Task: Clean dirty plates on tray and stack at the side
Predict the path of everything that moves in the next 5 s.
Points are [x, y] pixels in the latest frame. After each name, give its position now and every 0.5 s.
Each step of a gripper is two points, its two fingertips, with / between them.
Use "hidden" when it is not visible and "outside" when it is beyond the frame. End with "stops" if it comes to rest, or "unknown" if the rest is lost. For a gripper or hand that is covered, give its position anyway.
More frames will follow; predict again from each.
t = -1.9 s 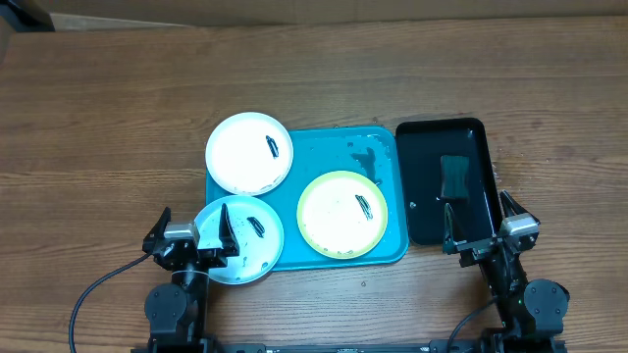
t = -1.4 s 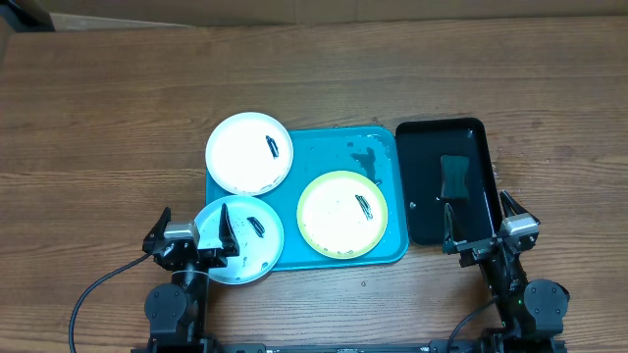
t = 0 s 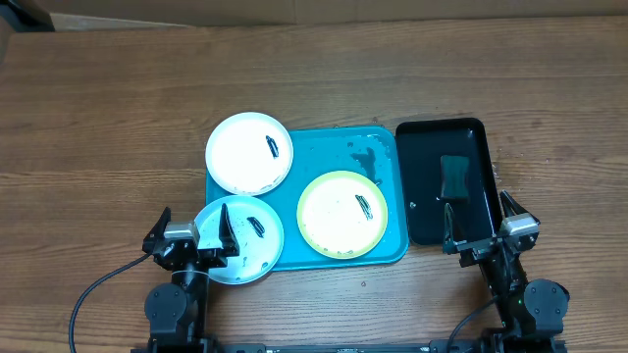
robot's left gripper: [171, 209]/[223, 206] [171, 209]/[223, 206] [171, 209]/[223, 206] [171, 209]/[223, 206] [171, 209]/[223, 206] [171, 209]/[223, 206] [171, 209]/[223, 206] [171, 209]/[223, 206] [171, 209]/[223, 206] [171, 209]/[223, 206] [193, 205]/[242, 209]
robot's right gripper: [446, 207]/[498, 193] [446, 207]/[498, 193] [446, 207]/[498, 193] [446, 207]/[498, 193] [446, 207]/[498, 193] [446, 207]/[498, 193] [446, 207]/[498, 193] [446, 207]/[498, 193] [446, 207]/[498, 193] [446, 207]/[498, 193] [442, 208]/[485, 198]

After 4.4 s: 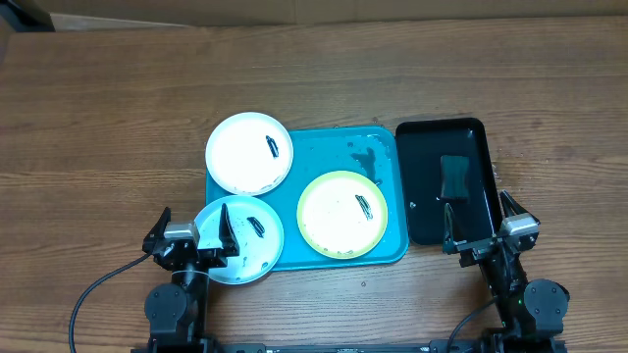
yellow plate: [342, 215] [342, 215] [342, 215] [342, 215] [342, 215] [342, 215] [342, 215] [342, 215] [339, 209] [335, 202] [335, 201]
robot's left gripper: [171, 209]/[223, 206] [181, 207]/[231, 206] [193, 209]/[244, 218] [198, 198]/[249, 187] [261, 184]/[274, 182] [291, 199]/[312, 198] [287, 207]/[306, 207] [292, 211]/[302, 211] [299, 215]/[300, 215] [285, 185]/[299, 186] [281, 202]/[292, 202]
robot's right gripper: [446, 207]/[498, 193] [446, 206]/[491, 196] [450, 206]/[493, 196] [437, 167]/[479, 181] [441, 166]/[479, 176] [441, 168]/[477, 175] [429, 182]/[462, 185] stops

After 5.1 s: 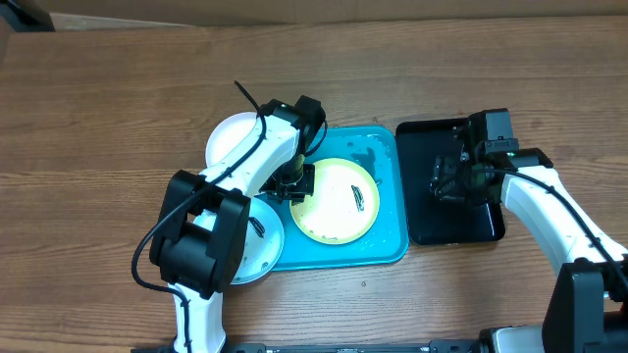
robot's left gripper: [281, 203]/[291, 203] [278, 192]/[292, 192] [274, 179]/[293, 179] [276, 186]/[296, 185] [276, 192]/[296, 190] [277, 191]/[296, 190] [277, 190]/[297, 189] [279, 189]/[297, 188] [283, 197]/[294, 196] [284, 199]/[292, 198] [288, 200]/[289, 200]
robot's right gripper: [432, 180]/[466, 184] [432, 180]/[467, 183] [430, 180]/[468, 183] [430, 181]/[463, 184] [433, 180]/[465, 182] [443, 178]/[467, 179] [444, 176]/[465, 178] [449, 179]/[460, 180] stops

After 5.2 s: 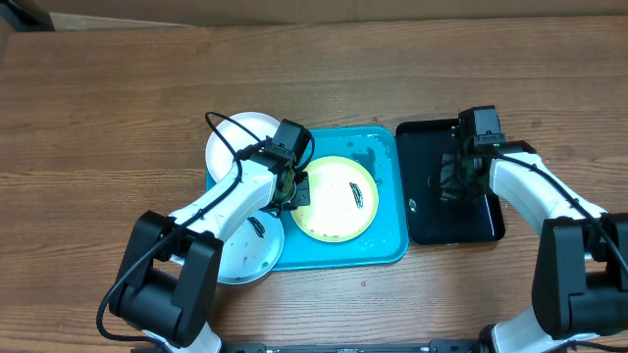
green sponge: [454, 177] [454, 179] [460, 171] [458, 175] [453, 177] [452, 181] [451, 179] [434, 173] [390, 172] [366, 180] [367, 183]
robot's right gripper: [452, 180]/[457, 180] [455, 184]/[455, 184] [460, 171]/[460, 171] [458, 176]/[458, 176] [452, 178]/[452, 178] [451, 181]/[451, 181] [453, 176]/[453, 176] [432, 171]/[432, 171] [382, 177]/[382, 177] [369, 173]/[369, 173] [369, 181]/[369, 181]

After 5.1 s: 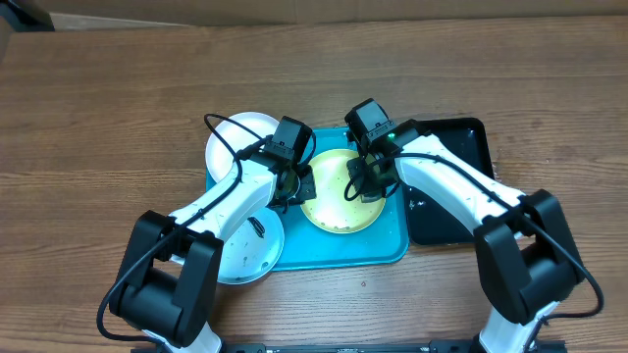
yellow plate: [342, 191] [341, 192] [339, 192] [339, 192] [339, 192] [339, 192] [339, 192] [342, 172] [345, 147] [362, 131] [397, 129]
green sponge: [368, 183] [362, 189] [354, 187] [362, 164] [457, 169] [455, 179] [454, 190] stops
robot's left gripper: [298, 194]/[298, 194] [298, 194]/[298, 194] [295, 195]/[295, 195] [295, 195]/[295, 195] [295, 195]/[295, 195] [294, 195]/[296, 195] [293, 195]/[298, 194] [298, 197]/[298, 197] [296, 162]/[296, 162] [322, 129]/[322, 129] [360, 126]/[360, 126]
robot's right gripper: [369, 183]/[369, 183] [367, 190]/[367, 190] [338, 194]/[338, 194] [362, 165]/[362, 165] [456, 168]/[456, 168] [439, 185]/[473, 187] [499, 126]/[537, 138] [516, 131]/[564, 151] stops

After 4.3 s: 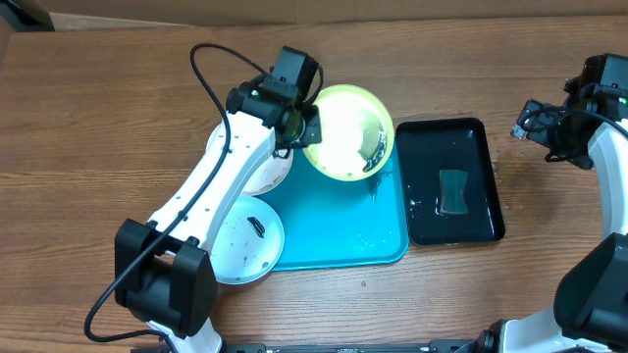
yellow plate: [347, 132] [383, 130] [419, 128] [445, 123] [451, 112] [446, 100] [449, 110] [425, 128] [270, 94] [132, 144] [133, 161]
robot's left gripper: [304, 132]/[304, 132] [347, 127]/[347, 127] [374, 119]/[374, 119] [400, 111]/[400, 111] [420, 95]/[420, 95] [416, 85]/[416, 86] [422, 102]/[422, 102] [378, 116]/[378, 116] [231, 120]/[231, 120] [103, 177]/[103, 177] [100, 189]/[101, 188]

